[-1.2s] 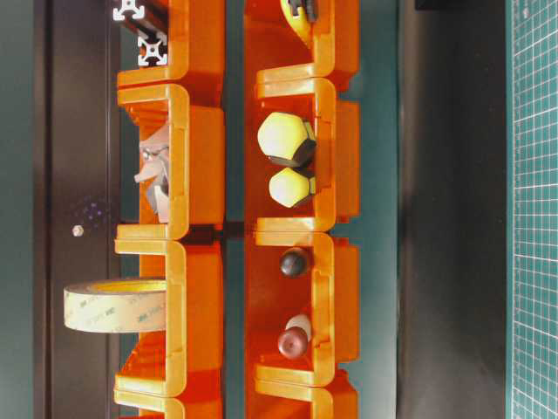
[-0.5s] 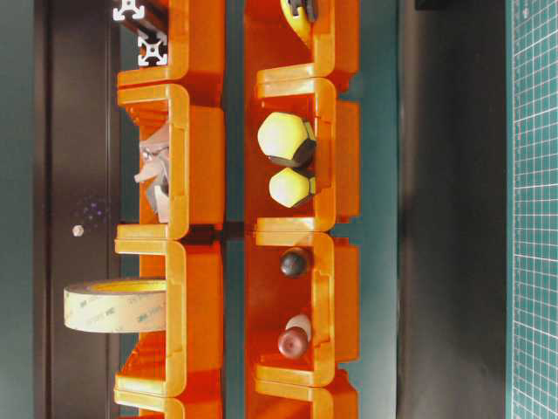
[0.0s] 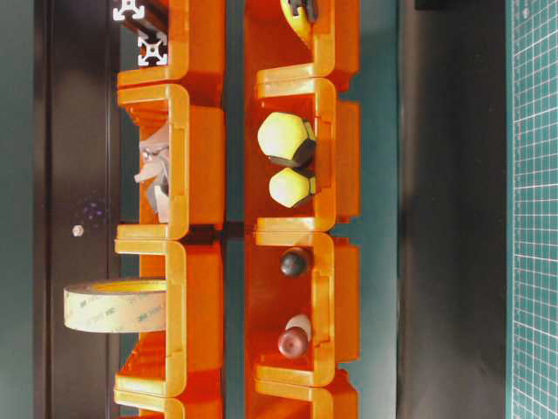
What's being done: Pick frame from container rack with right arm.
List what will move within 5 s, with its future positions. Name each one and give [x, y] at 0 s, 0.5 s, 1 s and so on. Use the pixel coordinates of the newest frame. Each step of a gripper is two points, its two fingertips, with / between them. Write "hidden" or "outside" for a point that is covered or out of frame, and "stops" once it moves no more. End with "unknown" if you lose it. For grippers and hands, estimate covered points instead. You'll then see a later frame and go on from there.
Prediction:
black aluminium extrusion: [146, 21] [146, 21] [146, 21] [146, 21] [146, 21] [135, 11] [116, 23] [96, 40] [363, 108] [497, 229] [542, 231]
black robot gripper: outside outside outside outside [98, 28]/[173, 20] outside outside outside outside [448, 210]/[505, 183] [503, 218]/[556, 190]

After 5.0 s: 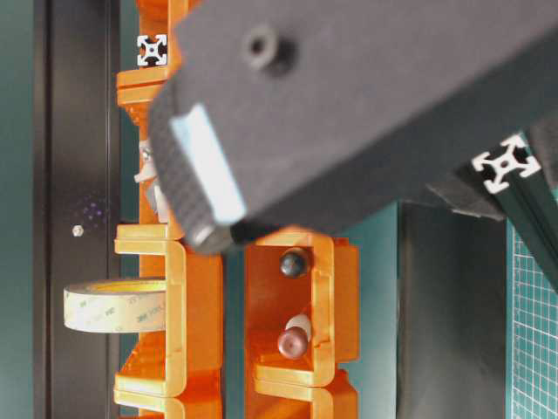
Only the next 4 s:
black aluminium extrusion: [542, 231] [556, 234] hidden hidden hidden hidden hidden hidden hidden
black robot gripper: [504, 218]/[556, 190] [553, 218]/[556, 189] outside outside outside [397, 36]/[479, 4] outside outside outside

